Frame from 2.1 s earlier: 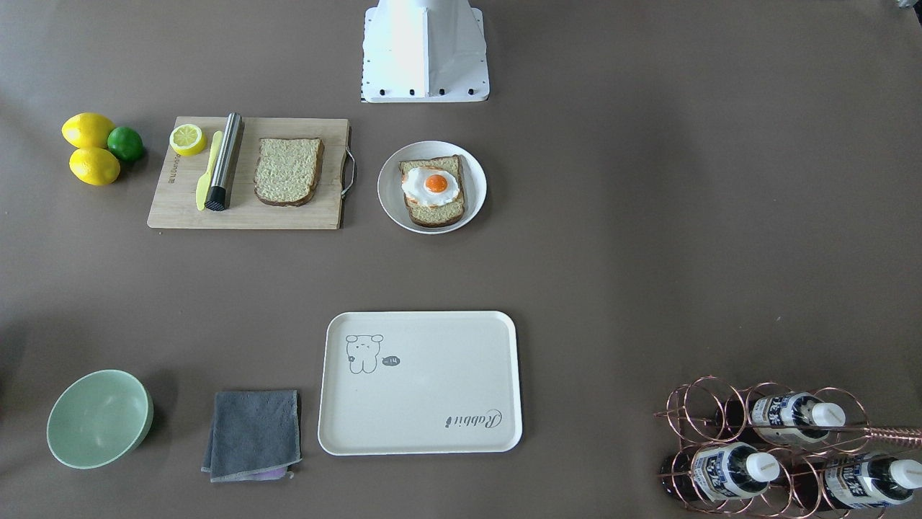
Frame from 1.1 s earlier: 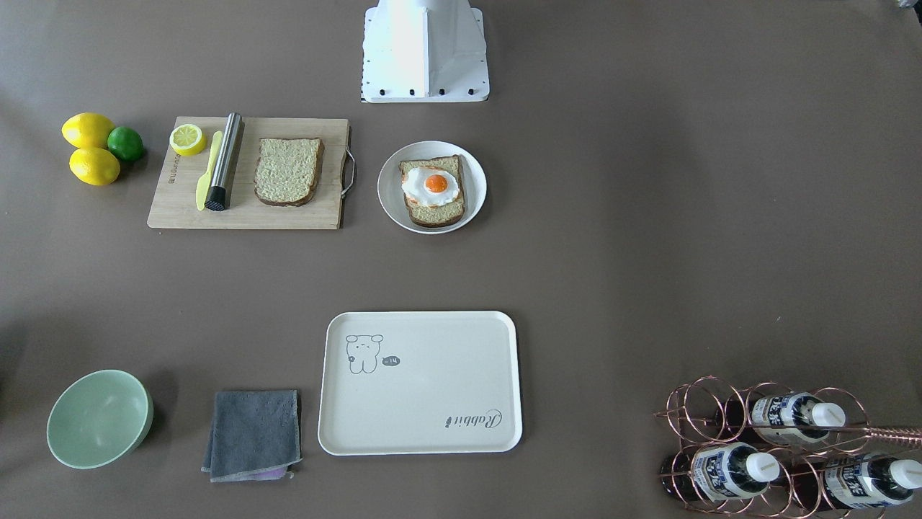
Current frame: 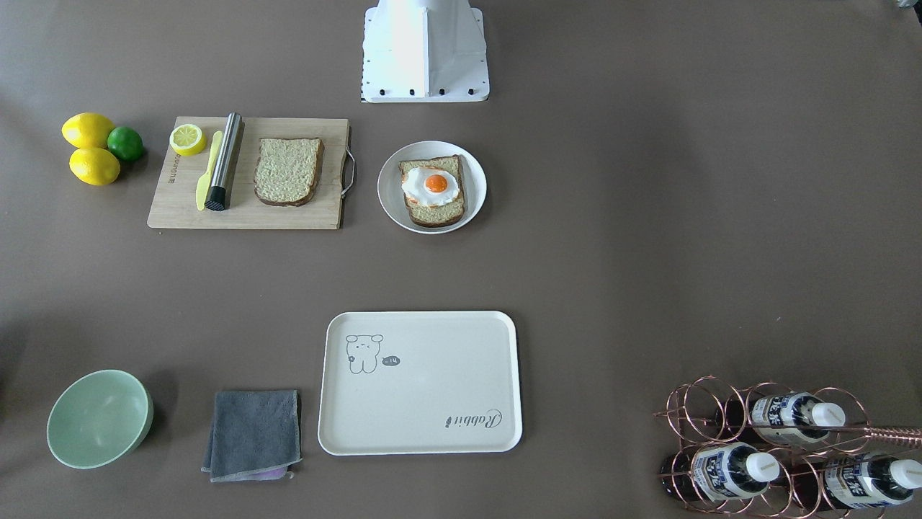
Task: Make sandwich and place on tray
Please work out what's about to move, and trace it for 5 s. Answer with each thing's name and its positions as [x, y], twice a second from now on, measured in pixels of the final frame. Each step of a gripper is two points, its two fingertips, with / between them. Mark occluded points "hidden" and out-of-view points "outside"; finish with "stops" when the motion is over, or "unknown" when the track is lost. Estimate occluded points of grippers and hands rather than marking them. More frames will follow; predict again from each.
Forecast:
robot's left gripper: outside outside outside outside outside outside outside outside/[904, 180] outside/[904, 184] outside/[865, 215] [849, 257]/[791, 237]
robot's right gripper: outside outside outside outside outside outside outside outside outside outside [20, 205]/outside

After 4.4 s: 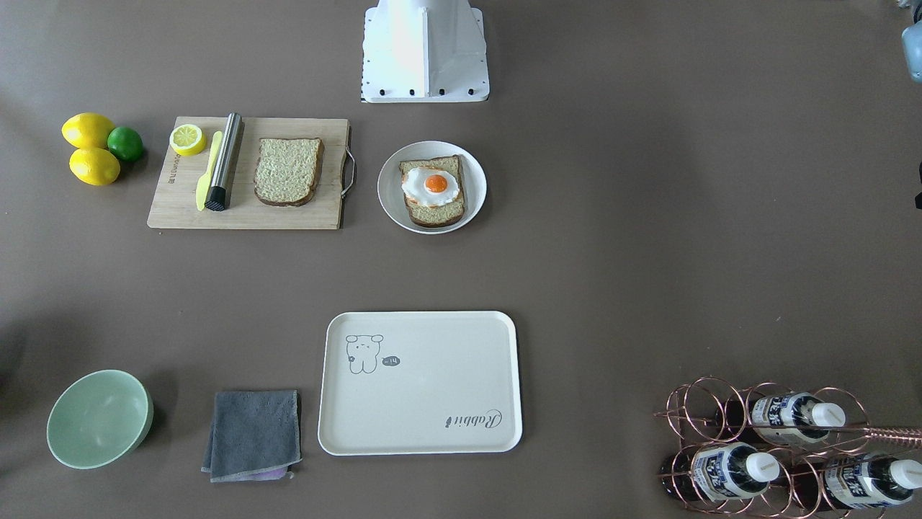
robot's left gripper: outside/[883, 208] [864, 253]/[805, 233] [815, 265]/[758, 244] [781, 265]/[728, 245] [773, 263]/[722, 242] [774, 261]/[724, 240] stops
robot's right gripper: outside [4, 205]/outside [96, 194]/[50, 202] [201, 185]/[158, 193] [262, 169]/[220, 177] [283, 159]/[244, 166] [279, 156]/[246, 162] [277, 156]/[245, 162] [273, 160]/[243, 164] [267, 164]/[253, 166] [265, 165]/[254, 166]

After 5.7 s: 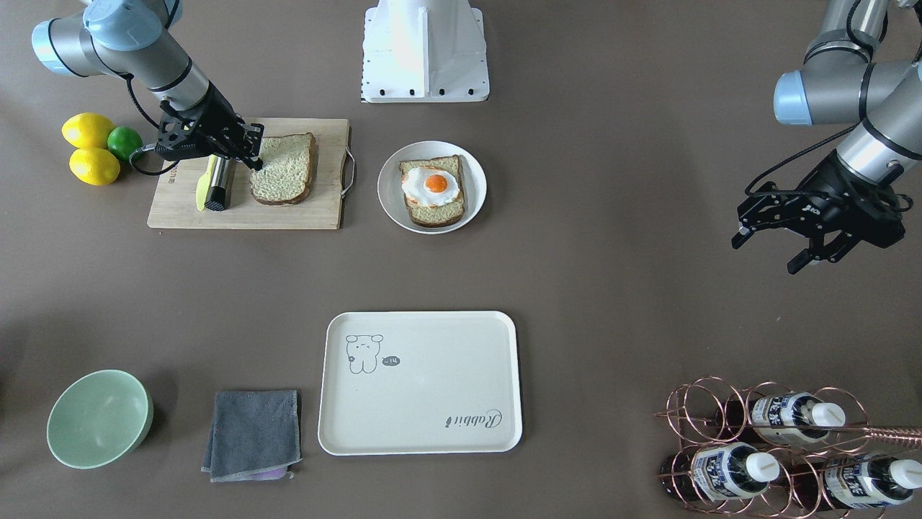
plain bread slice: [284, 169] [308, 162] [333, 156] [358, 151] [386, 164] [413, 177] [436, 187] stops
robot's right gripper: [259, 167]/[257, 167] [271, 149]/[270, 149] [304, 141]/[303, 141] [366, 141]/[365, 142] [403, 155]/[402, 156] [411, 175]/[410, 175] [412, 176]/[410, 177] [410, 171]/[409, 171] [410, 169]/[407, 170] [420, 166]/[396, 174] [417, 154]/[381, 168]

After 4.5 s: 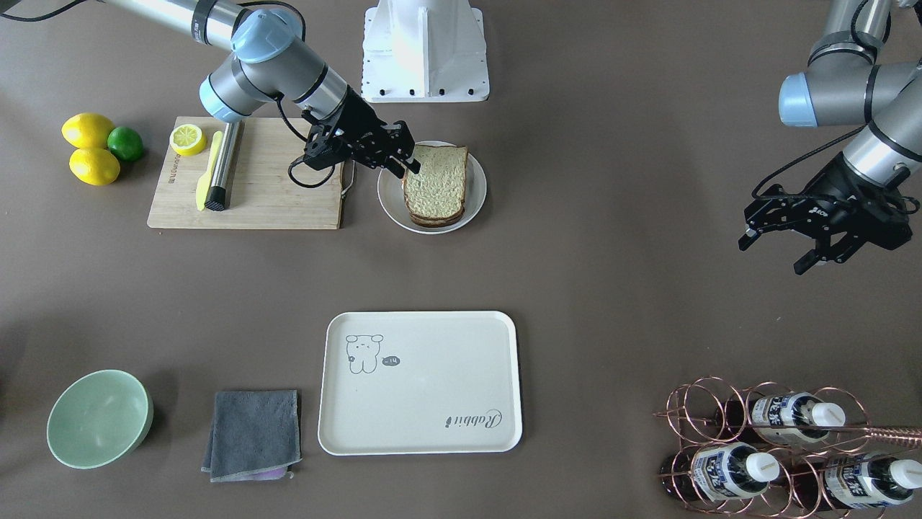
robot's left gripper: [784, 261]/[735, 240] [786, 263]/[736, 243] [764, 260]/[716, 241] [619, 246]/[577, 225] [515, 222]/[474, 203] [524, 224]/[483, 211] [524, 221]/[482, 210] [505, 209]/[472, 198] [497, 204]/[480, 197] [490, 197]/[475, 191] [480, 189]/[467, 183]
robot's right gripper: [420, 166]/[396, 174] [415, 155]/[380, 169] [371, 188]/[331, 193] [311, 214]/[271, 213] [213, 233]/[168, 227] [122, 231]/[68, 227] [27, 228]/outside outside stops

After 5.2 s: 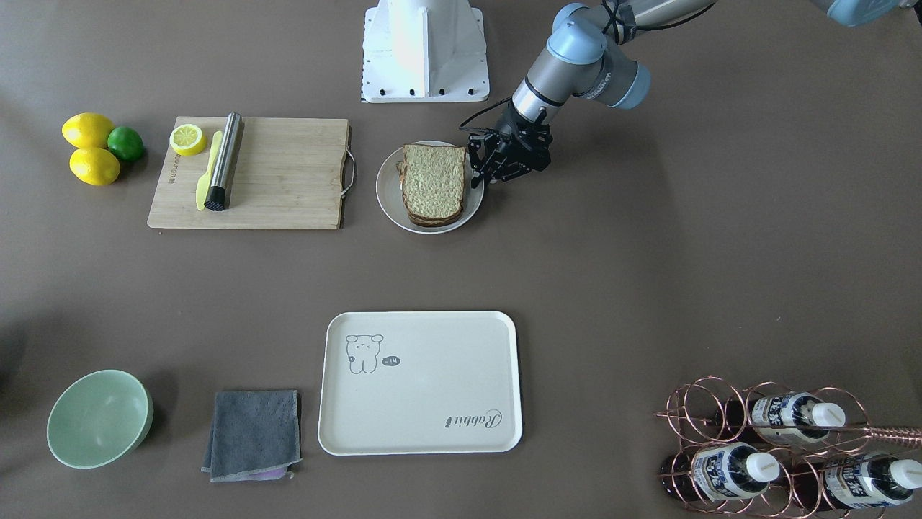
plain bread slice: [434, 182] [427, 170] [420, 159] [411, 187] [403, 222] [394, 256] [407, 312] [422, 369] [420, 377] stops
round white plate: [429, 187] [424, 176] [418, 164] [409, 192] [398, 226] [388, 259] [402, 317] [418, 376] [417, 384] [414, 381] [411, 379]
bread slice with egg topping: [431, 190] [425, 179] [419, 167] [409, 195] [398, 228] [388, 261] [402, 317] [417, 375] stops
robot's left gripper: [477, 187]/[470, 184] [469, 176]/[467, 175] [464, 172]/[461, 171] [451, 176]/[449, 176] [442, 198]/[440, 198] [444, 241]/[442, 241] [460, 299]/[458, 300] [476, 340]/[474, 341] [470, 345]/[468, 346] [466, 341]/[464, 342] [472, 339]/[461, 344]

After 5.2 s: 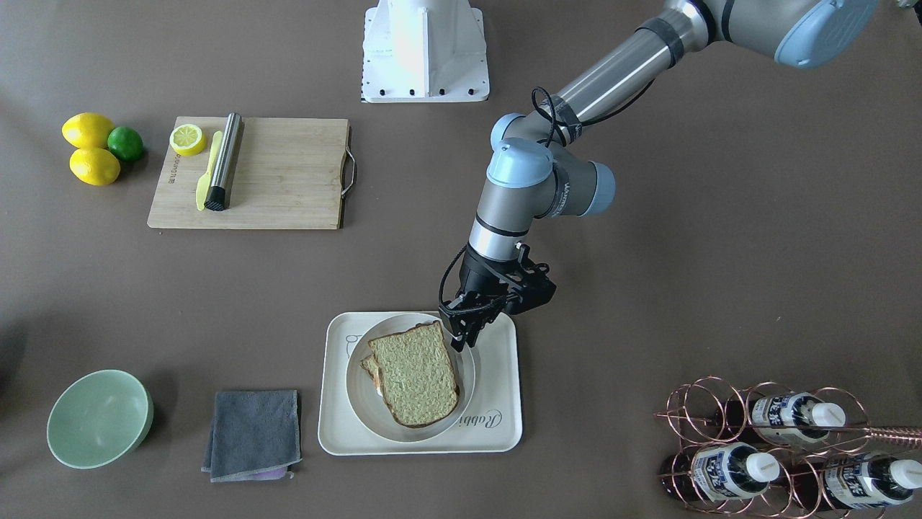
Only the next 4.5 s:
robot's left gripper: [475, 338]/[459, 345] [490, 336]/[454, 351] [528, 318]/[488, 329] [621, 273]/[570, 274] [754, 259]/[698, 255] [877, 269]/[815, 259] [904, 247]/[847, 241] outside/[917, 211] outside outside

